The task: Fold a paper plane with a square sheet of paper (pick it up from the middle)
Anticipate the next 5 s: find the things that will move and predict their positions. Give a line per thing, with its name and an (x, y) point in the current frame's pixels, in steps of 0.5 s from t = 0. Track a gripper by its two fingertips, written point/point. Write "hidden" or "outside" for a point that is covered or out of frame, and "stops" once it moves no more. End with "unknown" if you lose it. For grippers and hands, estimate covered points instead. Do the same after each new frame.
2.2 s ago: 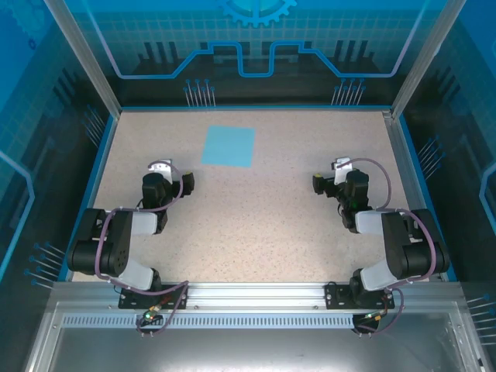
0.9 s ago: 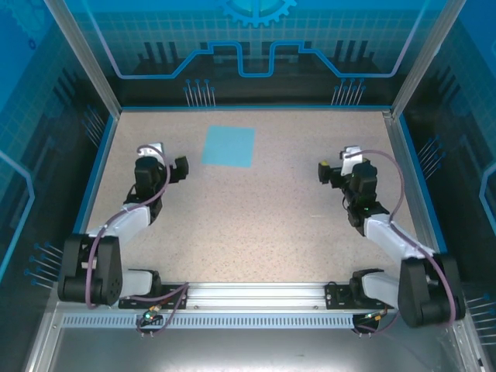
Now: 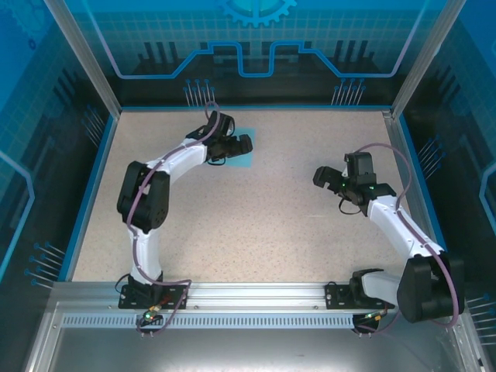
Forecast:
light blue paper sheet: (229, 146) (229, 146) (230, 169) (233, 189) (241, 200) (248, 210) (259, 218) (270, 224) stops
robot's left gripper: (224, 153)/(246, 147) (230, 156)/(250, 150) (224, 173)/(245, 166) (239, 216)/(261, 206) (241, 213)/(262, 199) (187, 202)/(204, 183) (184, 202)/(202, 185) stops
robot's right gripper: (319, 177)/(343, 187) (315, 189)/(338, 200) (313, 192)/(336, 203) (311, 197)/(335, 208) (281, 199)/(300, 204) (237, 213)/(248, 213) (229, 218)/(240, 217) (250, 237)/(265, 234) (255, 222)/(282, 218) (254, 228)/(280, 223) (255, 230)/(281, 226)

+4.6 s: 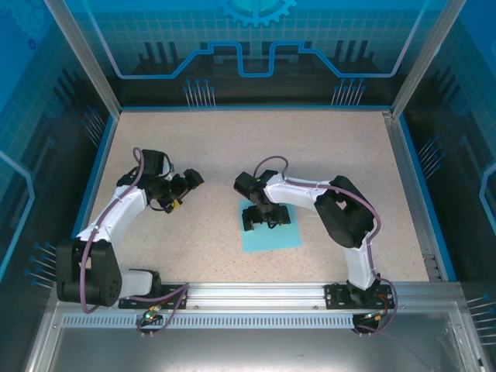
light blue paper sheet: (270, 224) (270, 223) (271, 223) (271, 223) (271, 223) (271, 223) (260, 217) (250, 213) (258, 220) (263, 222) (264, 222)
robot's left gripper: (182, 201)/(200, 184) (182, 202)/(200, 185) (182, 203)/(200, 186) (181, 203)/(200, 186) (182, 203)/(200, 186) (182, 203)/(200, 186) (187, 211)/(203, 194) (213, 211)/(226, 200) (222, 215)/(234, 204) (227, 217)/(239, 208) (232, 215)/(243, 207)
robot's right gripper: (254, 229)/(280, 224) (256, 230)/(281, 227) (257, 228)/(281, 225) (259, 220)/(286, 219) (260, 220)/(286, 220) (262, 220)/(282, 220) (264, 220)/(269, 221) (249, 209)/(254, 211) (259, 218)/(274, 220) (267, 219)/(280, 221) (270, 219)/(281, 221)

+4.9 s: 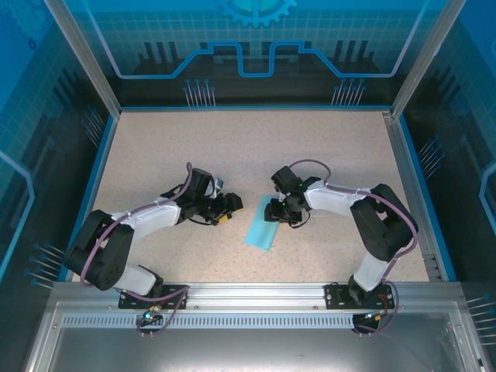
robot's left gripper: (231, 216)/(243, 208) (231, 212)/(242, 205) (229, 210)/(240, 204) (230, 211)/(240, 205) (232, 212)/(241, 206) (234, 214)/(243, 209) (246, 215)/(253, 212) (251, 220)/(256, 218) (255, 223)/(258, 222) (256, 227)/(258, 226) (255, 227)/(257, 227)

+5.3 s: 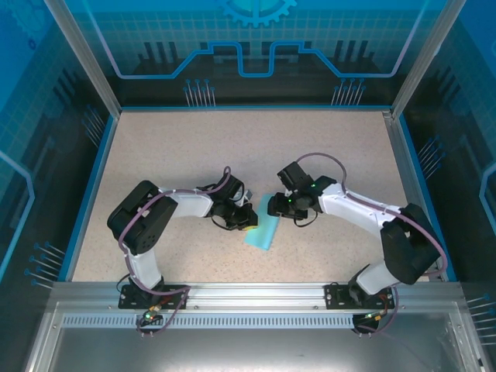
robot's right gripper: (272, 212)/(285, 214) (264, 221)/(268, 222) (269, 228)/(272, 228) (280, 230)/(282, 230) (269, 219)/(271, 219) (280, 217)/(281, 218) (271, 210)/(273, 210) (278, 208)/(280, 208) (284, 198)/(286, 199) (268, 226)/(270, 227) (265, 238)/(267, 238)

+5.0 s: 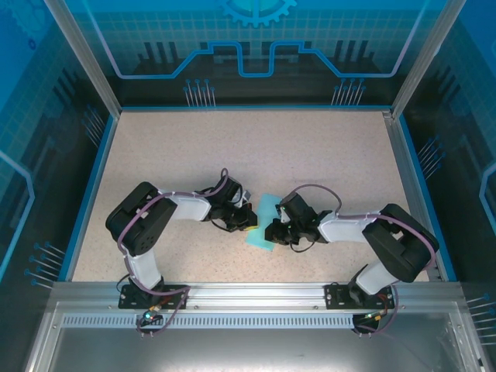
robot's left gripper: (256, 228)/(256, 228) (256, 228)/(256, 228) (256, 228)/(256, 228) (256, 228)/(256, 228) (256, 228)/(256, 228) (257, 227)/(257, 226) (257, 231)/(258, 231) (267, 246)/(267, 246) stops
robot's right gripper: (265, 238)/(267, 238) (271, 248)/(273, 248) (260, 233)/(262, 233) (264, 246)/(266, 246) (271, 240)/(273, 240) (271, 235)/(272, 235) (268, 235)/(270, 235) (267, 235)/(268, 235) (267, 235)/(268, 235) (269, 233)/(270, 234) (278, 218)/(279, 218)

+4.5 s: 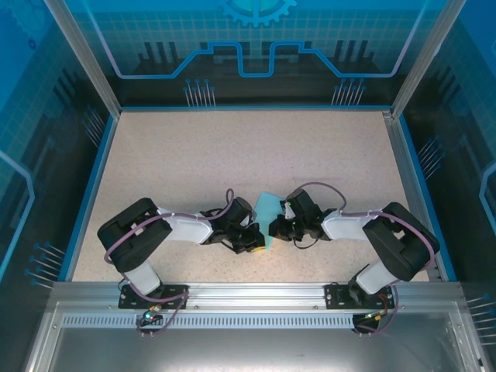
robot's left gripper: (264, 247)/(264, 247) (263, 247)/(263, 247) (263, 246)/(263, 246) (263, 246)/(263, 245) (262, 246)/(262, 246) (267, 227)/(270, 226) (273, 225)/(273, 225) (271, 229)/(271, 229) (269, 240)/(269, 240) (267, 250)/(267, 250) (253, 227)/(259, 226)
robot's right gripper: (269, 233)/(270, 233) (278, 217)/(280, 218) (280, 208)/(281, 208) (287, 192)/(288, 192) (276, 210)/(277, 211) (274, 210)/(274, 210) (273, 210)/(274, 210) (272, 210)/(273, 210) (272, 210)/(273, 210) (272, 210)/(272, 210) (267, 205)/(271, 206)

